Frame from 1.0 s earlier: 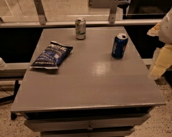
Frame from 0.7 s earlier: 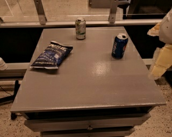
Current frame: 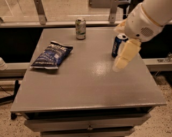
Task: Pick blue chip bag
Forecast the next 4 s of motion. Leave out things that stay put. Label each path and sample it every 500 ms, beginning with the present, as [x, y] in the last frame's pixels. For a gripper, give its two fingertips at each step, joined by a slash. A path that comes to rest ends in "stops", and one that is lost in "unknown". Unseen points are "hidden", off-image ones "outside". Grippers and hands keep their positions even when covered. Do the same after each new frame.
blue chip bag: [52, 56] [52, 56] [52, 56] [52, 56] [52, 56] [51, 56] [50, 56] [47, 54] [47, 53]
robot gripper with yellow fingers: [116, 70]/[114, 30] [92, 67]/[93, 26] [89, 64]/[91, 23] [76, 64]/[78, 26] [66, 64]/[68, 30] [60, 64]/[62, 34] [58, 65]/[59, 41] [56, 58]/[56, 46] [55, 49]/[56, 45]

